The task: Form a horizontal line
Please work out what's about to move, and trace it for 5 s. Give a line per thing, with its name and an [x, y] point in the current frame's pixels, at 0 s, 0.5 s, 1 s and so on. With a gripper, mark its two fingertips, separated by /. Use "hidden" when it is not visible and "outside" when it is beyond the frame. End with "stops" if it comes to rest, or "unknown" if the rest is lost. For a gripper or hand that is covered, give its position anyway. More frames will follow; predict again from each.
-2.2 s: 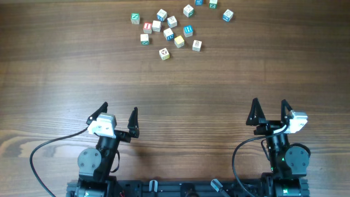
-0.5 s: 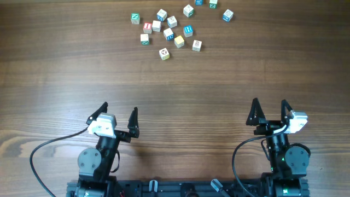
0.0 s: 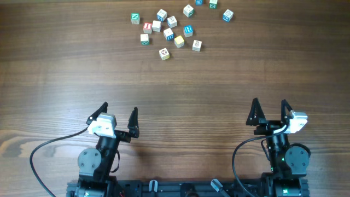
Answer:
robot's left gripper: [107, 103]/[135, 108] [107, 103]/[135, 108] [107, 103]/[135, 108] [107, 103]/[135, 108] [107, 103]/[135, 108] [112, 104]/[139, 111] [110, 109]/[138, 115] [109, 110]/[138, 117] [105, 109]/[135, 117] [102, 104]/[133, 112] [99, 96]/[131, 103]

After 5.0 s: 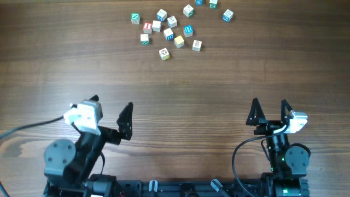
robot's left gripper: [99, 96]/[131, 103] [102, 67]/[134, 72] [108, 65]/[138, 69] [113, 65]/[141, 68] [110, 47]/[140, 50] [118, 44]/[146, 44] [124, 36]/[150, 37] [137, 33]/[160, 34] [140, 34]/[159, 34] [140, 39]/[157, 39] [145, 38]/[151, 38]

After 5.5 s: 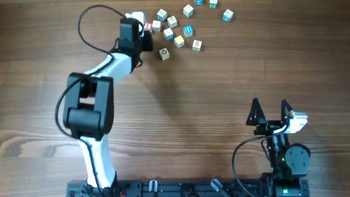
robot's left gripper: [143, 33]/[149, 33] [138, 31]/[145, 31] [139, 50]/[145, 49] [161, 63]/[168, 63] [171, 72]/[177, 72] [172, 72]/[178, 71] [172, 72]/[177, 71] [163, 77]/[178, 76] [165, 77]/[175, 76] stops

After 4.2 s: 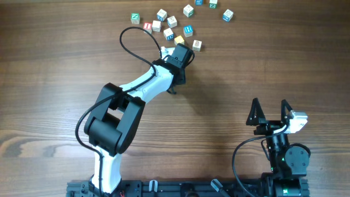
robot's left gripper: [166, 77]/[174, 76] [168, 77]/[173, 76] [168, 76]/[174, 77] [168, 77]/[174, 77] [169, 78]/[175, 78] [169, 78]/[175, 78] [168, 79]/[179, 79] [159, 80]/[183, 81] [158, 63]/[185, 63] [146, 47]/[173, 43] [131, 26]/[159, 19]

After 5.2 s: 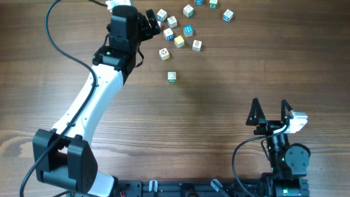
robot's left gripper: [125, 21]/[152, 13] [134, 27]/[158, 20] [139, 26]/[161, 20] [146, 37]/[166, 32] [156, 31]/[178, 29] [159, 28]/[181, 26] [164, 30]/[187, 29] [165, 32]/[187, 30] [166, 29]/[187, 28] [179, 38]/[198, 38] [176, 38]/[196, 38]

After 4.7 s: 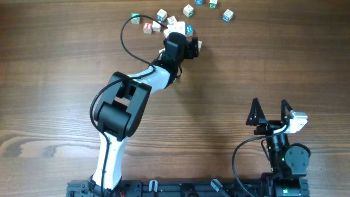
robot's left gripper: [178, 38]/[197, 39] [176, 37]/[198, 37] [178, 35]/[201, 36] [182, 32]/[206, 33] [175, 29]/[198, 29] [169, 30]/[192, 29] [170, 36]/[191, 34] [169, 34]/[186, 32] [169, 35]/[190, 32] [170, 35]/[192, 35] [170, 22]/[190, 20]

